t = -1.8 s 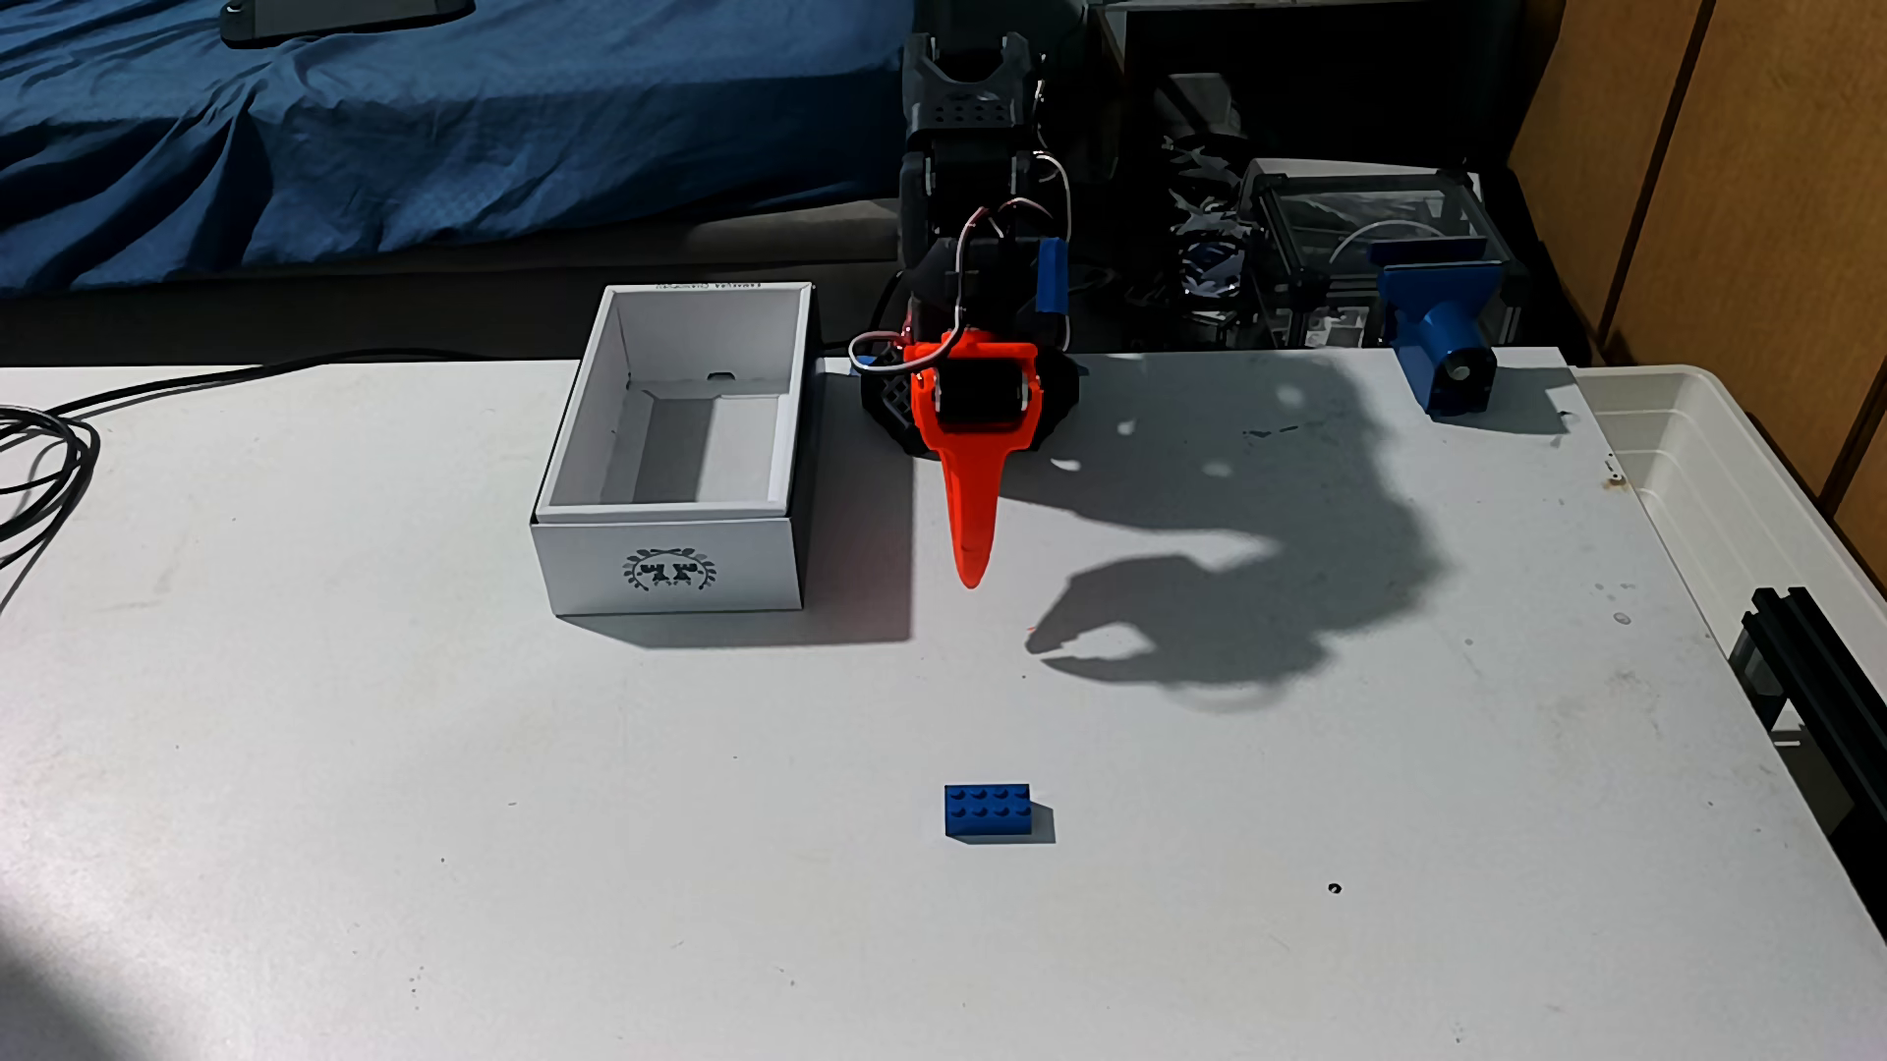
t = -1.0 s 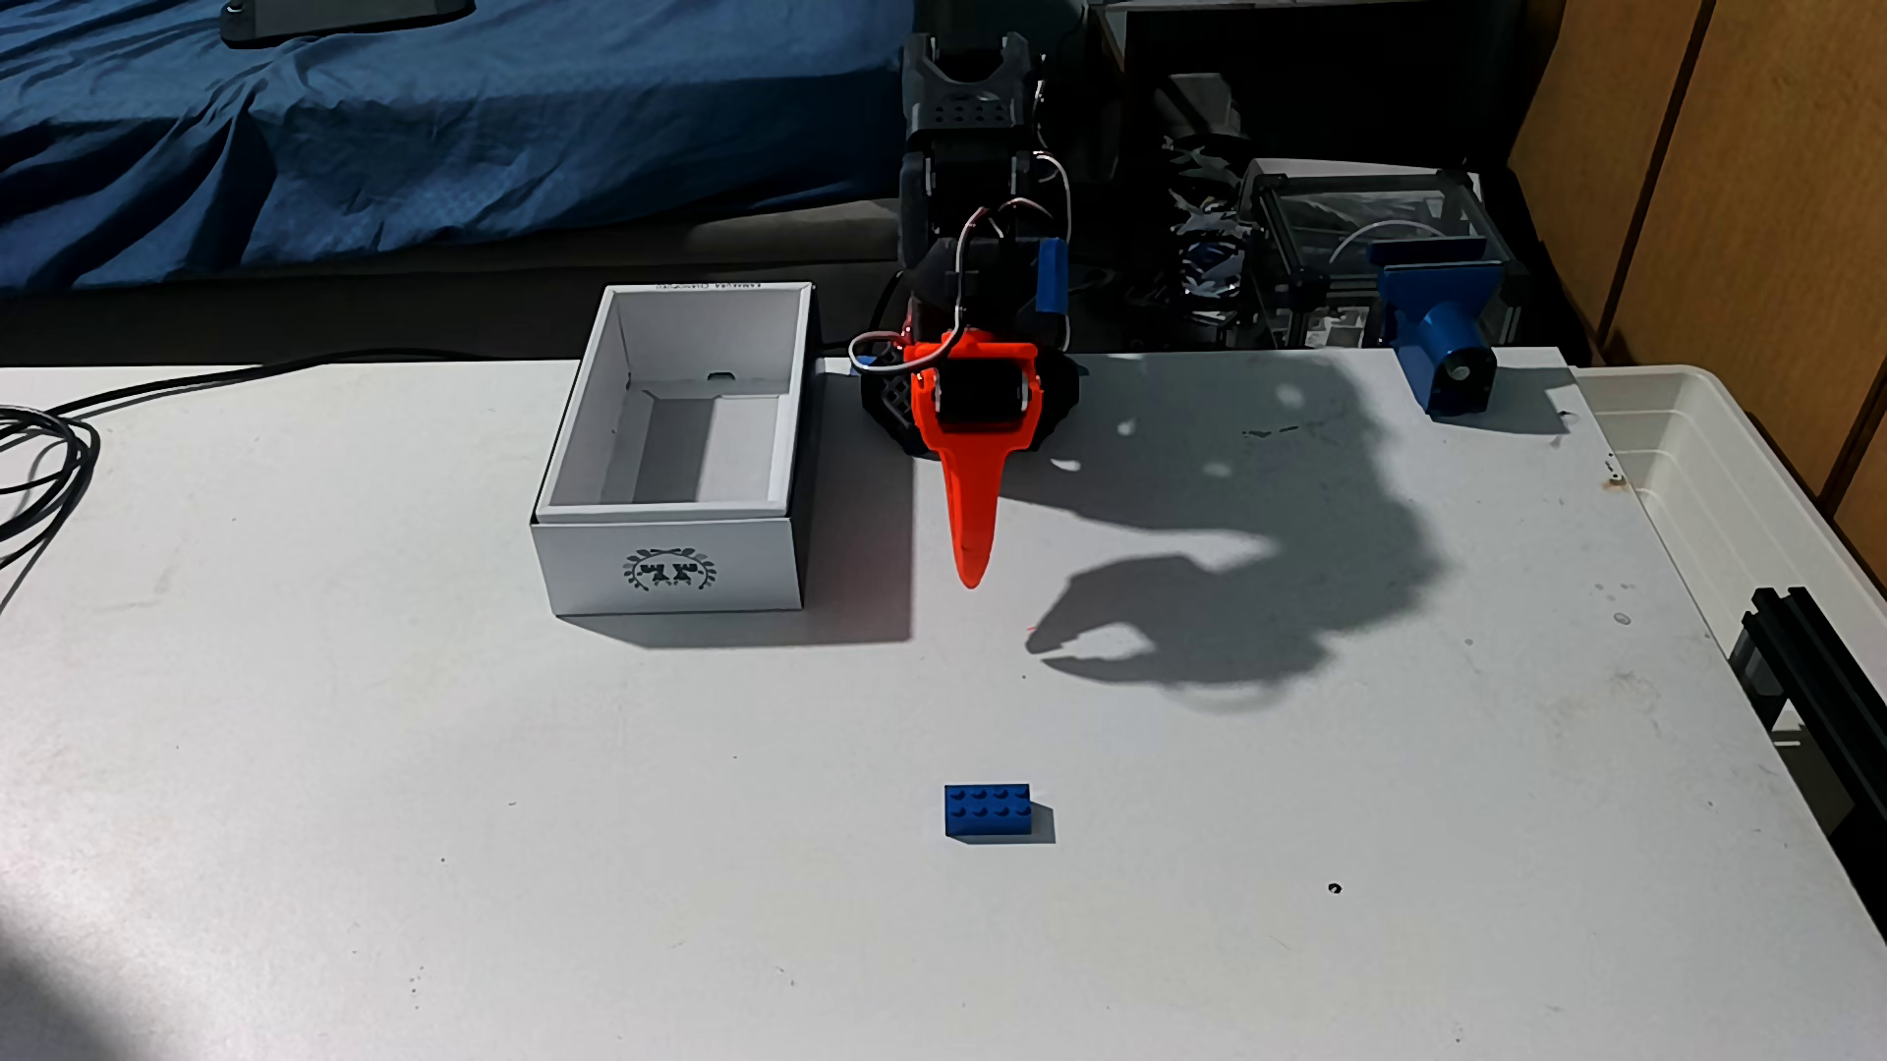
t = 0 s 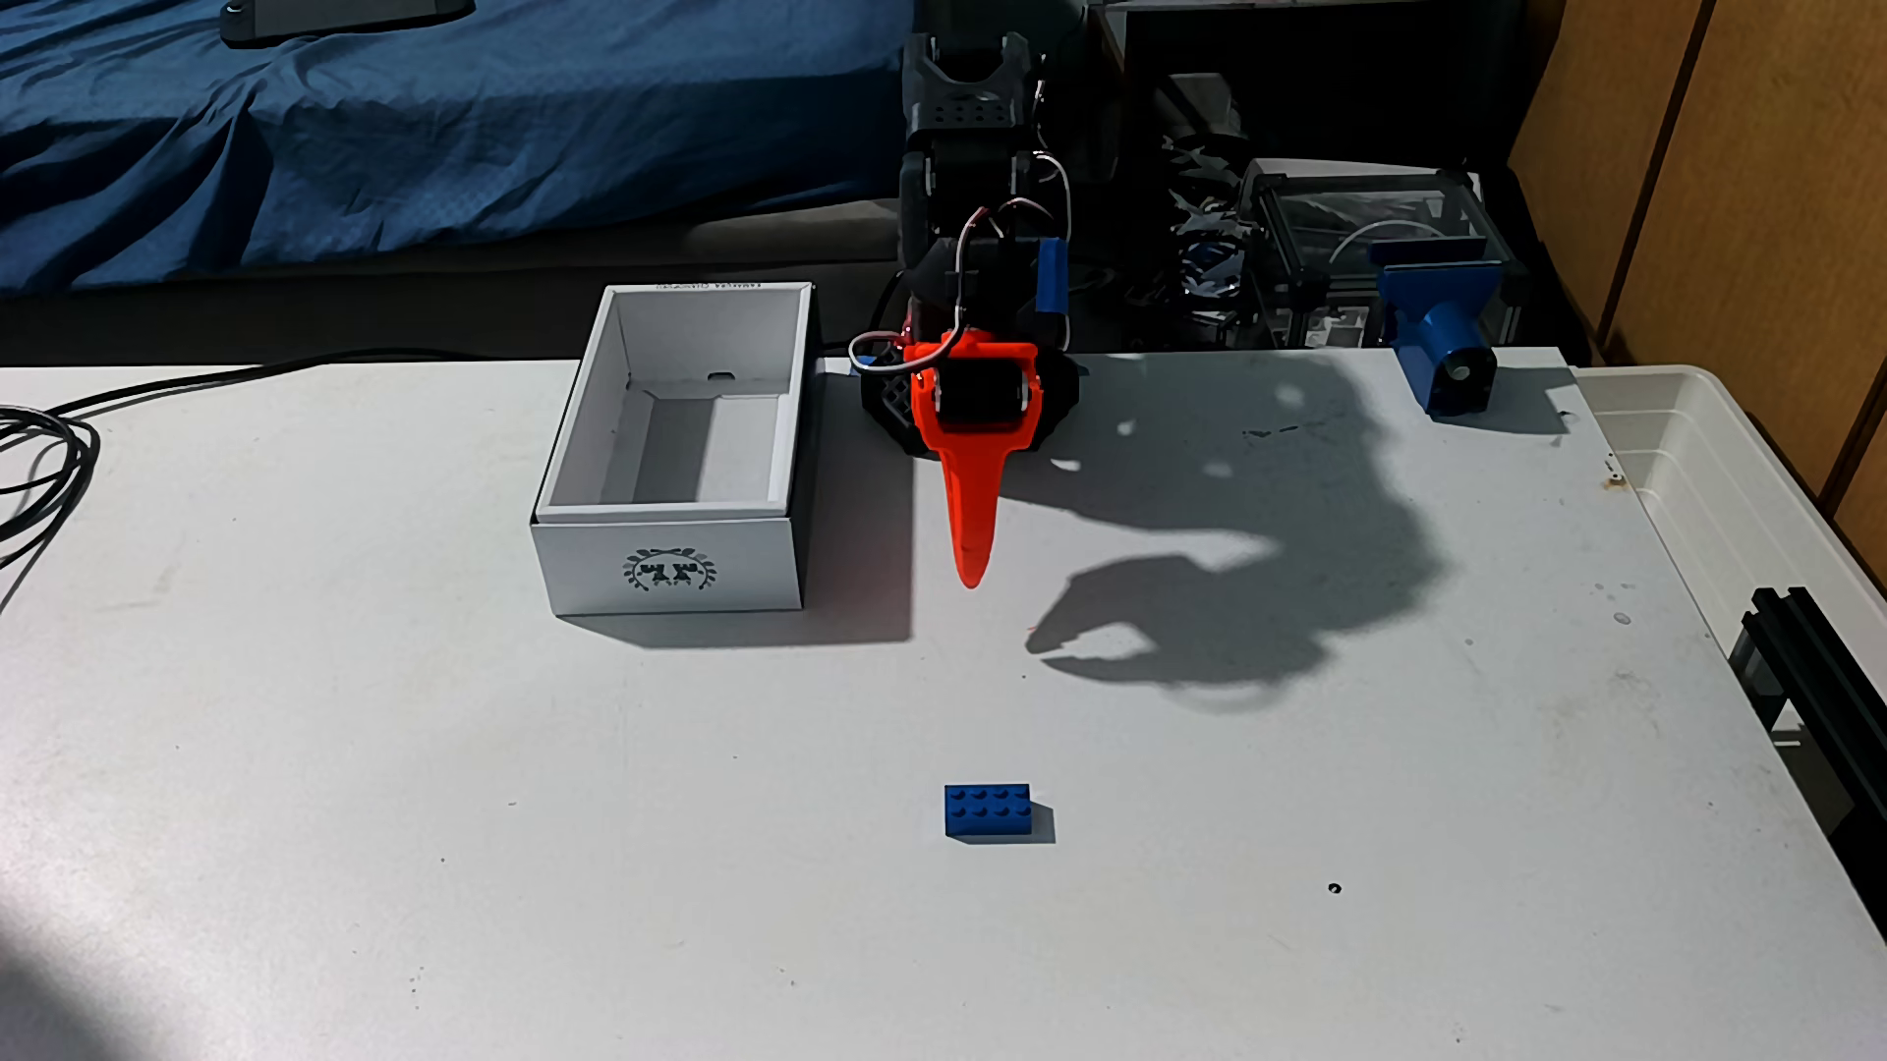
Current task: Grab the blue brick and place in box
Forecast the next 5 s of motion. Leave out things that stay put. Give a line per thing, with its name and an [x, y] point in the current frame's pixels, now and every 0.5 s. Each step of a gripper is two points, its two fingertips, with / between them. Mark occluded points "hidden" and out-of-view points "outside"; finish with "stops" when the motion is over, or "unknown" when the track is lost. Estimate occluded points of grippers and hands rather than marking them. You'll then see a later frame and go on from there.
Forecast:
gripper: [975, 591]/[975, 591] [975, 591]/[975, 591] [975, 591]/[975, 591] [929, 575]/[929, 575] [833, 481]/[833, 481] [792, 386]/[792, 386] [850, 481]/[850, 481] [902, 587]/[902, 587] [952, 661]/[952, 661] [987, 723]/[987, 723] [999, 770]/[999, 770]

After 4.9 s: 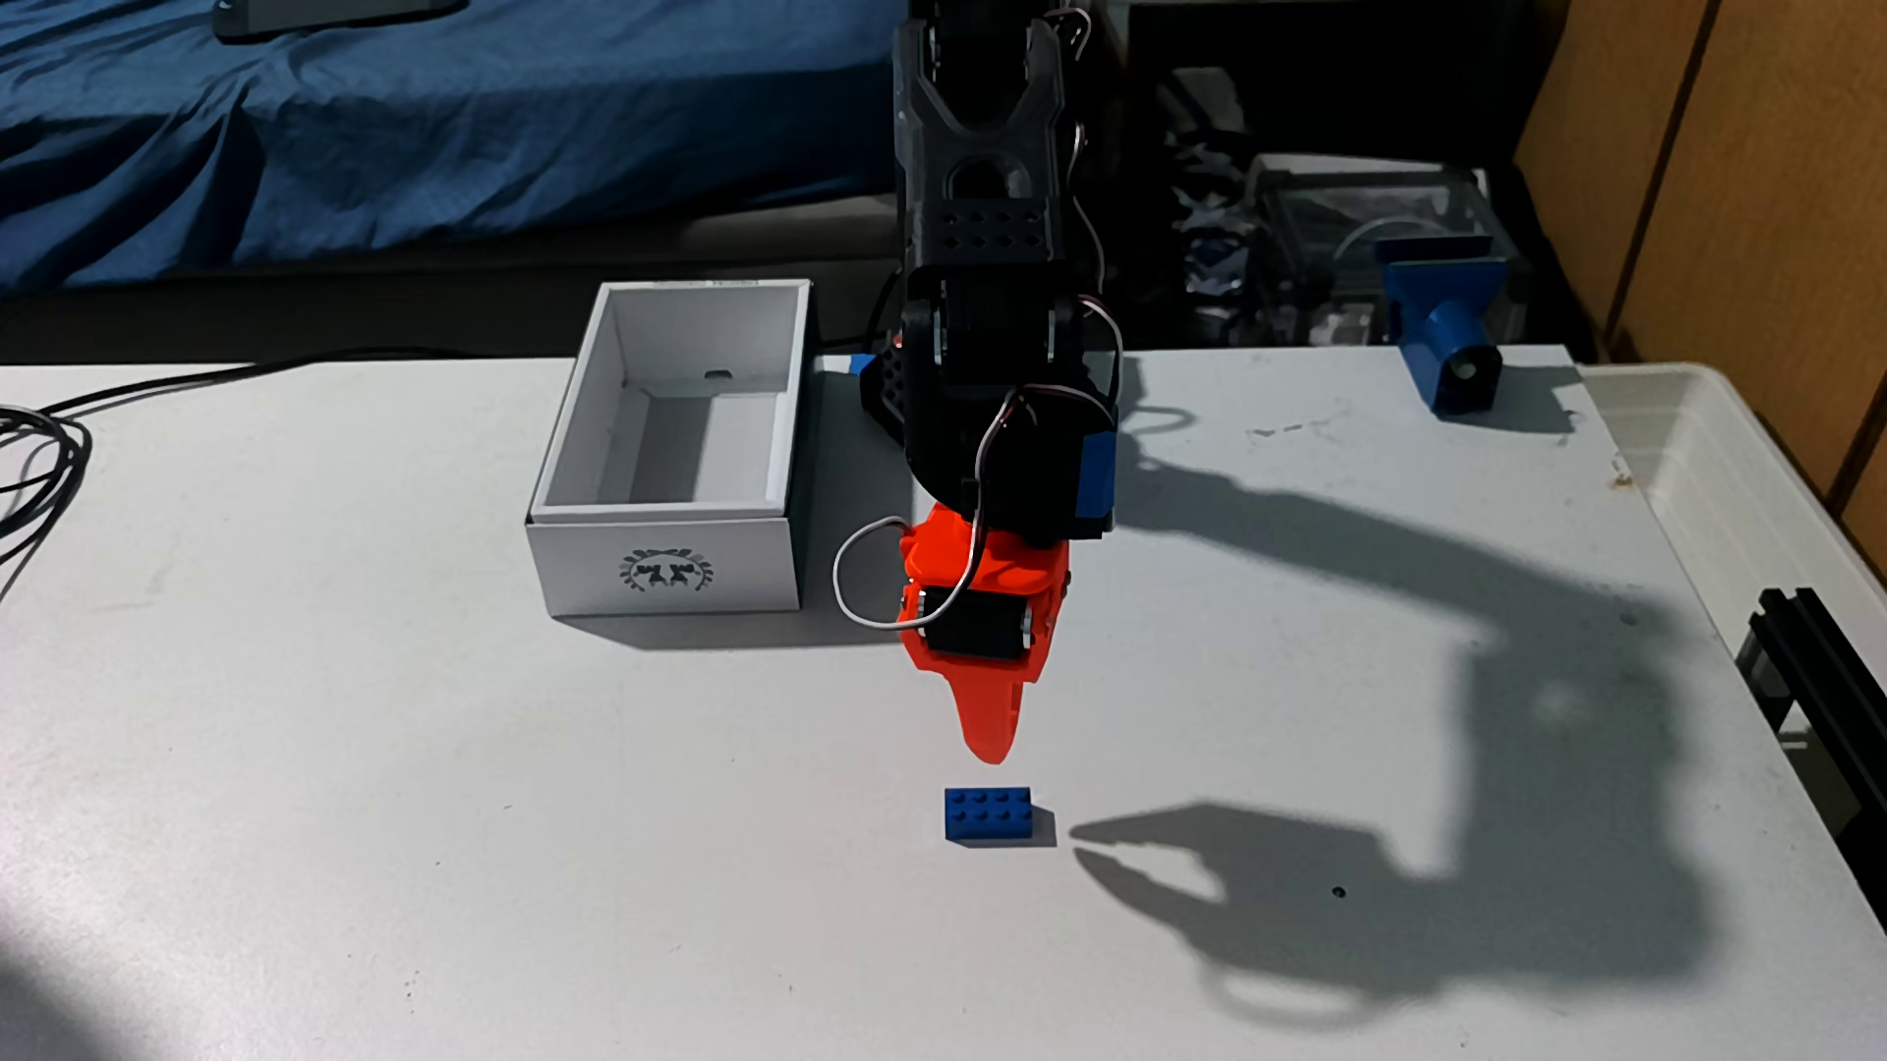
blue toy brick: [988, 810] [988, 810] [988, 810] [988, 810] [988, 810] [988, 810] [988, 810] [988, 810] [988, 805] [939, 755] [796, 638]
gripper: [999, 770]/[999, 770] [1000, 774]/[991, 799] [997, 759]/[988, 792] [995, 730]/[986, 765] [997, 783]/[988, 823] [1008, 788]/[1004, 827] [1004, 781]/[1003, 821] [1005, 804]/[1004, 841] [1004, 806]/[1004, 821] [975, 778]/[973, 793] [819, 652]/[814, 666]

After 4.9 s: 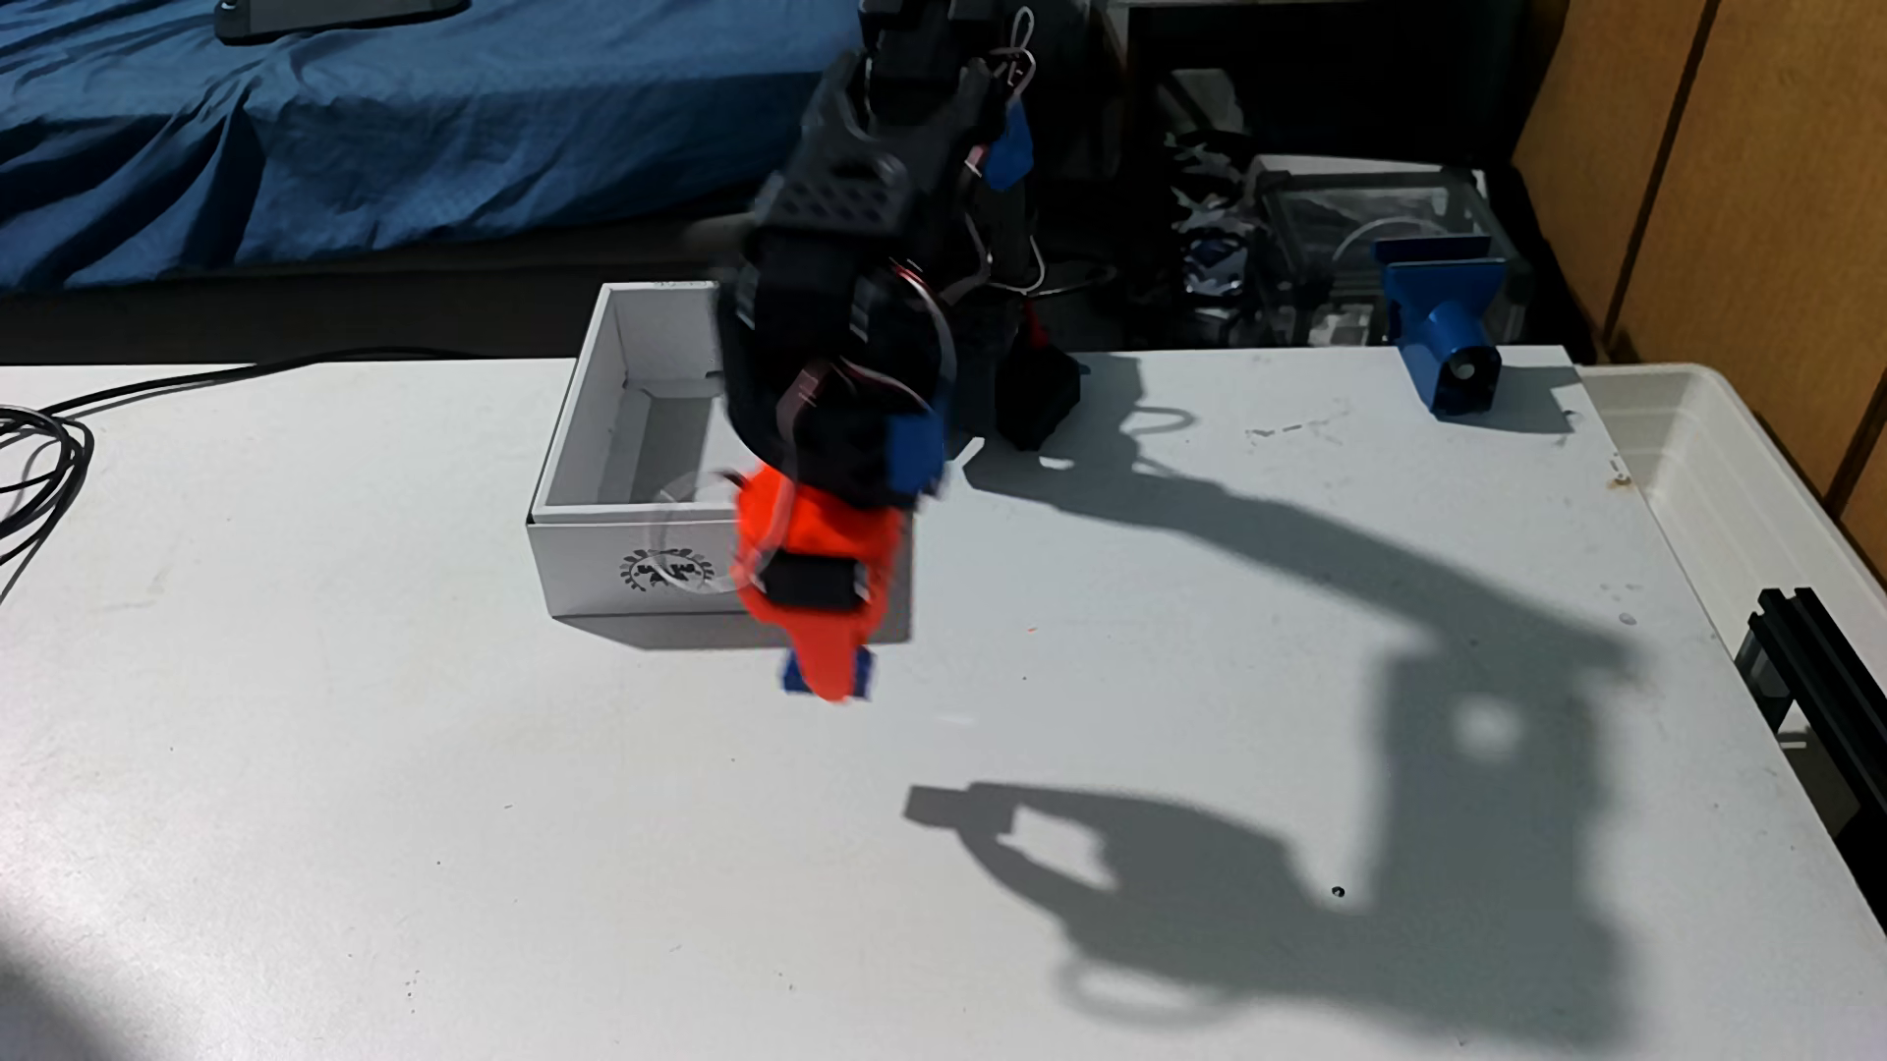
blue toy brick: [829, 672] [666, 504] [607, 430] [634, 392] [657, 427] [663, 429] [669, 430] [674, 471] [678, 504] stops
gripper: [858, 683]/[854, 698] [696, 518]/[688, 530] [633, 440]/[625, 451] [654, 397]/[647, 407] [673, 435]/[666, 444] [679, 437]/[672, 446] [681, 436]/[673, 446] [674, 427]/[658, 446] [642, 373]/[624, 390] [658, 389]/[640, 404] [737, 438]/[736, 439]

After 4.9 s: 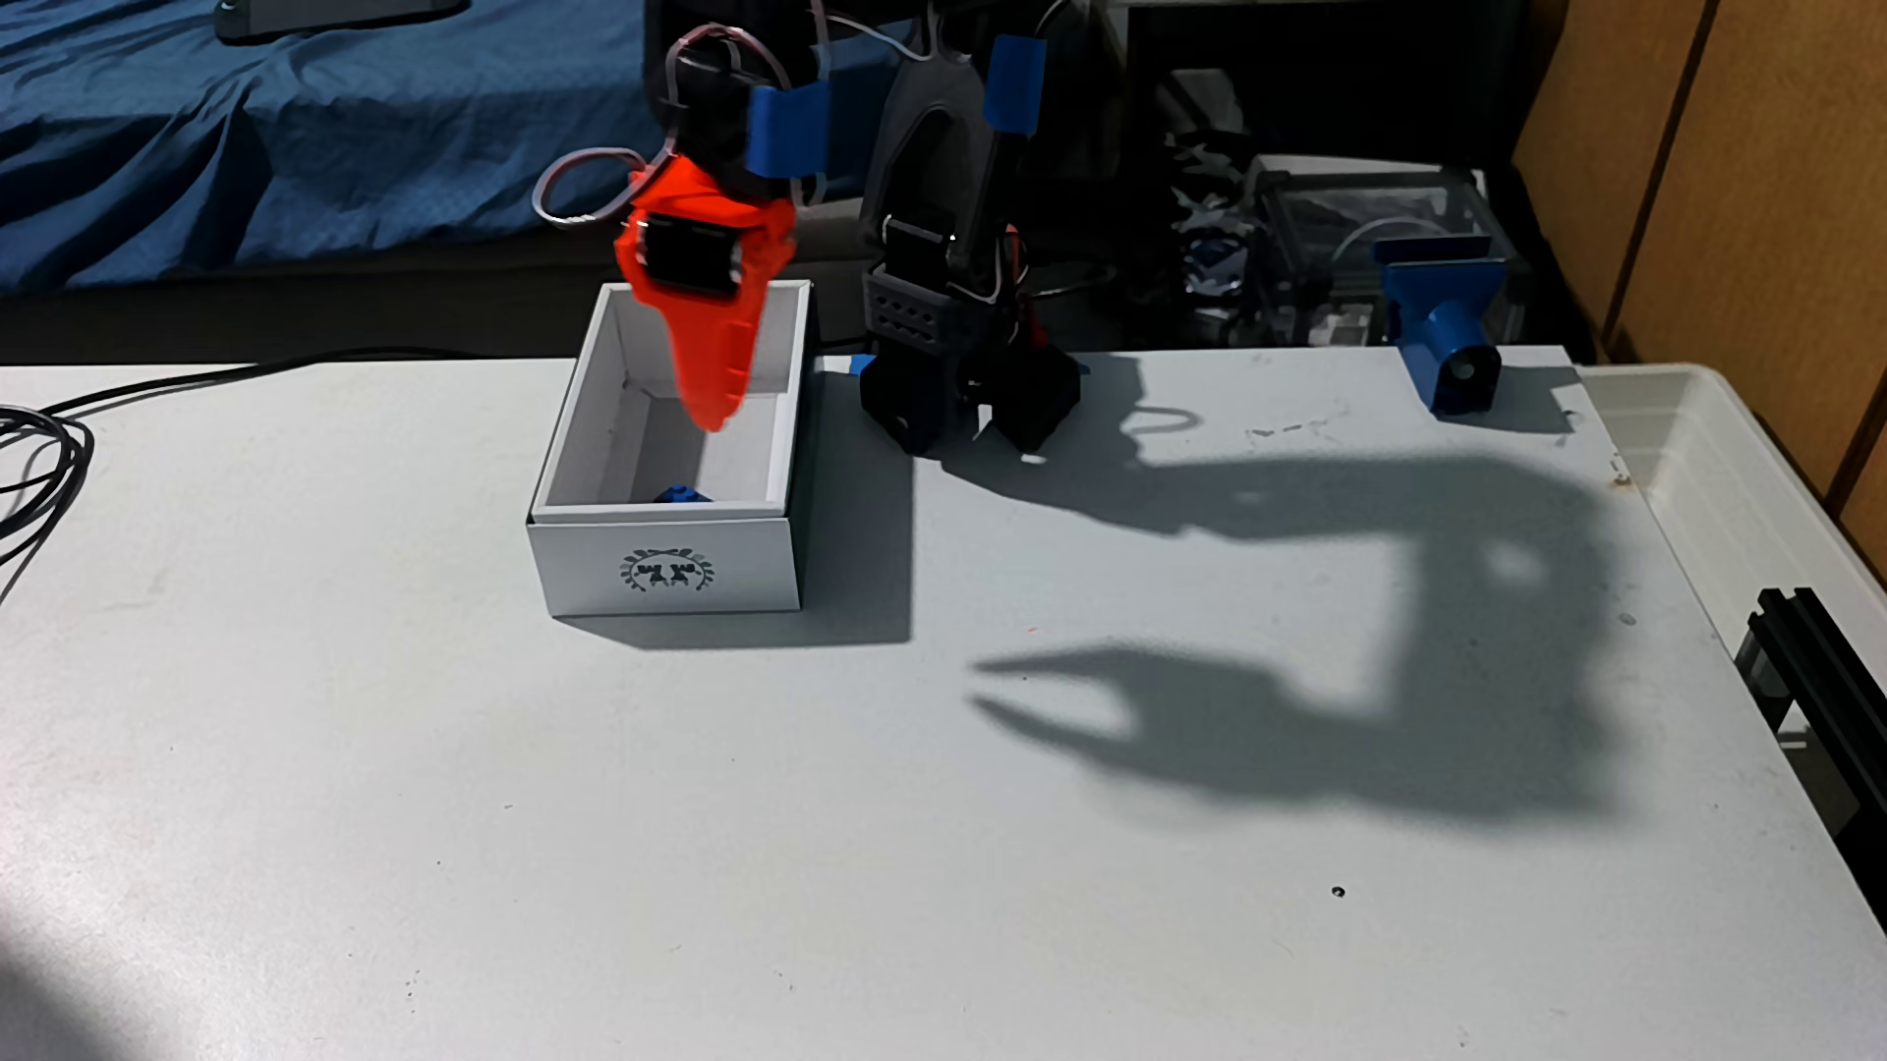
gripper: [720, 426]/[713, 433] [790, 461]/[790, 461] [874, 484]/[874, 484] [908, 518]/[908, 518] [938, 546]/[938, 546] [943, 569]/[943, 569] stops

